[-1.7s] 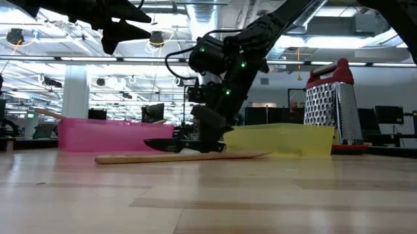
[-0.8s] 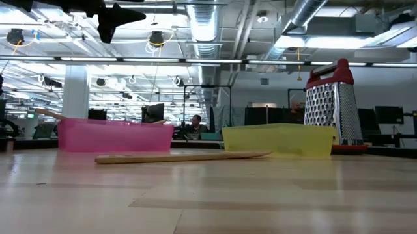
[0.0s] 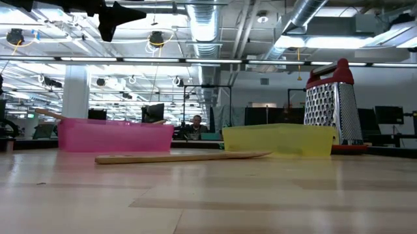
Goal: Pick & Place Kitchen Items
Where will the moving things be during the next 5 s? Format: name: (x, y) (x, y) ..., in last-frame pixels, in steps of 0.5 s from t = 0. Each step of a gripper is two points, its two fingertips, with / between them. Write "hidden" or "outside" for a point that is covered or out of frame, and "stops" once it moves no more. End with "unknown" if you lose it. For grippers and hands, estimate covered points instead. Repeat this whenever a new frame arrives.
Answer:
black kitchen utensil: hidden hidden hidden hidden (225, 21) (251, 57) (268, 100) (268, 107) hidden hidden hidden
robot's right gripper: outside outside outside outside (241, 27)/(242, 24) (271, 71)/(274, 69) (274, 106)/(277, 106) (286, 118)/(288, 117) (293, 137)/(296, 135) (294, 141)/(297, 140) (292, 142)/(296, 140)

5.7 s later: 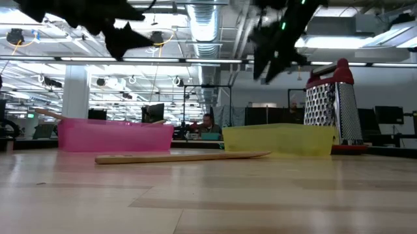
wooden spoon: (182, 157) (182, 157) (182, 157) (182, 157) (182, 157) (193, 157) (197, 130) (192, 72) hidden hidden hidden
robot's left gripper: (153, 41)/(146, 19) (152, 92)/(152, 82) (175, 112)/(178, 110) (177, 141)/(183, 145) (173, 163)/(180, 171) (173, 172)/(175, 173) (181, 139)/(182, 140) (180, 84)/(181, 82) outside outside outside
robot's right gripper: (256, 92)/(267, 93) (264, 17)/(272, 27) (263, 10)/(271, 23) (264, 6)/(271, 20) (264, 6)/(271, 20) (264, 6)/(271, 20) outside/(272, 8) outside outside outside outside

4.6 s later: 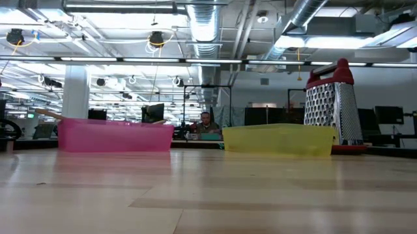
wooden spoon: hidden hidden hidden hidden hidden hidden hidden hidden (243, 13) (278, 19) (315, 25)

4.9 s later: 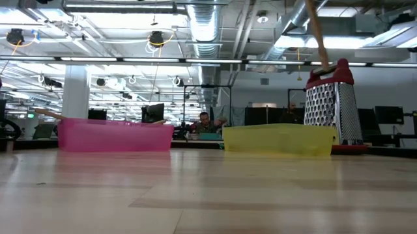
robot's right gripper: outside (364, 12)/(357, 14) outside outside outside outside outside outside outside outside outside

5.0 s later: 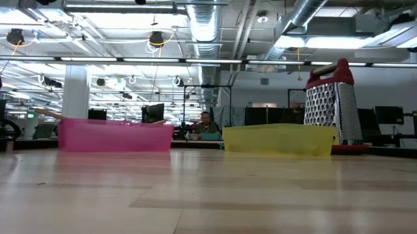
robot's left gripper: outside outside outside outside (136, 23)/(136, 23) (134, 37)/(134, 37) (134, 55)/(134, 55) (135, 60)/(135, 60) (125, 60)/(125, 60) (120, 73)/(120, 73) (93, 56)/(93, 56)
robot's right gripper: outside outside outside outside (313, 1)/(312, 1) (326, 4)/(326, 4) (335, 9)/(334, 9) (326, 42)/(325, 43) (321, 60)/(320, 61) stops

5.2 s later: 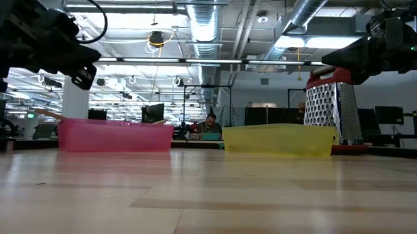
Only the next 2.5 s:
robot's left gripper: (98, 57)/(98, 57) (110, 70)/(109, 70) (110, 67)/(110, 66) (107, 41)/(107, 41) (107, 42)/(107, 42) (109, 46)/(108, 46)

